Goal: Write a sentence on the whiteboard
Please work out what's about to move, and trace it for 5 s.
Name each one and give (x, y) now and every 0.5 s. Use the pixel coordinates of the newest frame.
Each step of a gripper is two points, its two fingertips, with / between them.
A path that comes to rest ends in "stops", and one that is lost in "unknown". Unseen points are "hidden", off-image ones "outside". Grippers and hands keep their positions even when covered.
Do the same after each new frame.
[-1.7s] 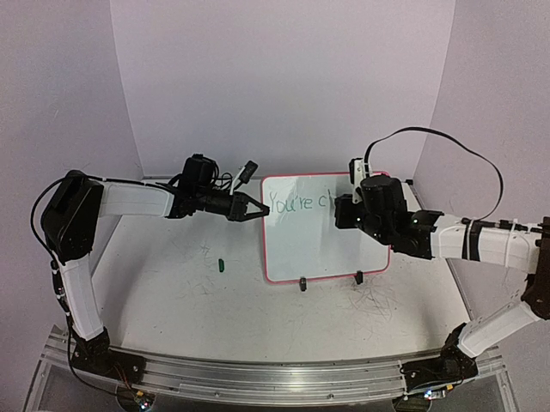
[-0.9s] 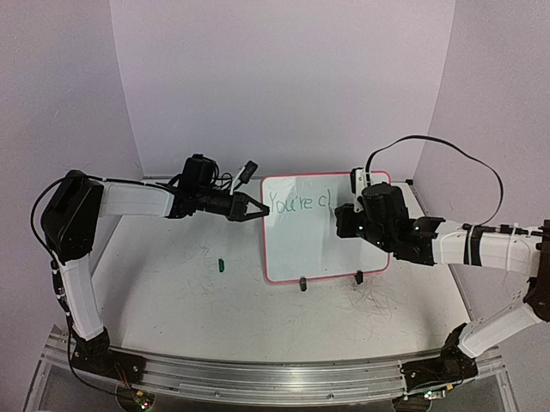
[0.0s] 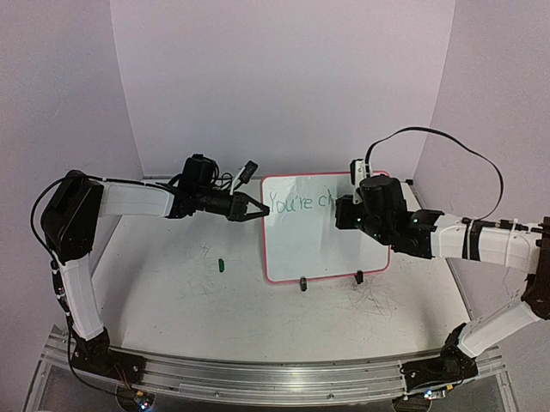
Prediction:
green marker pen: (341, 203) (343, 209) (348, 207) (351, 208) (347, 215) (347, 214) (347, 213) (347, 211) (348, 208) stops
right gripper: (336, 203)/(339, 199) (339, 210)/(342, 206) (343, 208)/(346, 204) (346, 209)/(349, 205) (342, 215)/(345, 211) (342, 215)/(345, 211) (342, 214)/(346, 209) (343, 212)/(346, 207) (344, 209)/(347, 204) stops

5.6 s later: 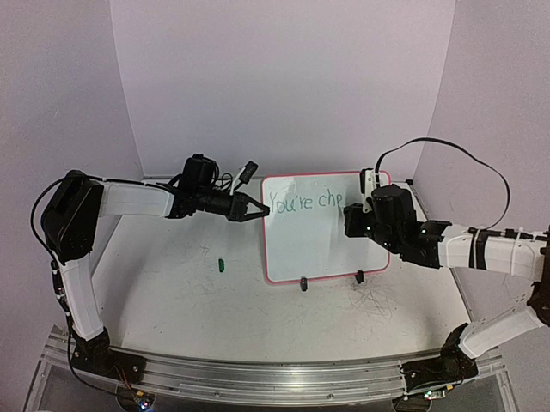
green marker pen: (349, 211) (354, 208) (353, 205) (353, 204) (354, 203) (354, 201) (355, 206) (356, 211) (355, 207) (360, 204) (365, 205)
right gripper: (344, 212)/(347, 208) (349, 209)/(352, 205) (348, 206)/(352, 202) (349, 205)/(352, 201) (349, 204)/(353, 200) (350, 202)/(353, 198) (351, 207)/(354, 203) (351, 212)/(355, 207) (351, 208)/(354, 204) (355, 205)/(358, 201) (360, 205)/(364, 201)

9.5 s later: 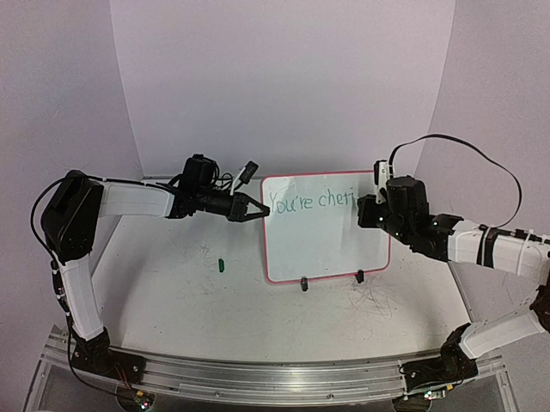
green marker pen: (362, 201) (363, 207) (363, 209) (365, 206) (367, 205) (369, 204) (367, 200) (365, 200) (365, 203) (369, 207) (368, 210)
right gripper: (357, 202)/(361, 197) (357, 208)/(361, 204) (357, 209)/(361, 205) (360, 207)/(363, 203) (362, 206)/(366, 201) (364, 204)/(368, 200) (363, 201)/(366, 197) (359, 201)/(363, 197) (361, 204)/(364, 200) (364, 208)/(368, 203) (364, 211)/(367, 207)

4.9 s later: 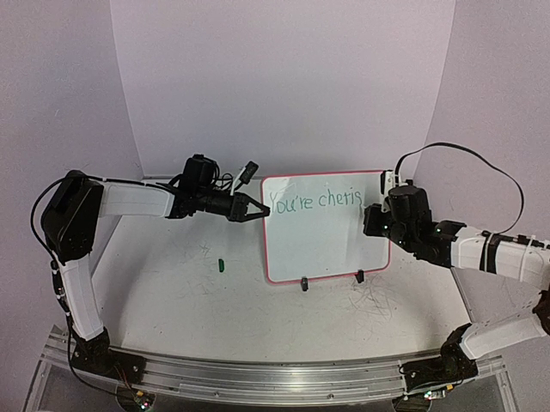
green marker pen: (369, 210) (367, 209) (369, 202) (371, 196) (371, 196) (373, 202) (374, 208) (372, 202) (374, 199) (375, 205) (377, 204)
right gripper: (364, 211)/(368, 207) (362, 210)/(366, 206) (364, 204)/(368, 199) (367, 197)/(370, 193) (367, 197)/(370, 192) (368, 203)/(372, 198) (369, 209)/(372, 205) (367, 203)/(371, 199) (369, 199)/(373, 195) (371, 206)/(375, 202) (372, 205)/(375, 201)

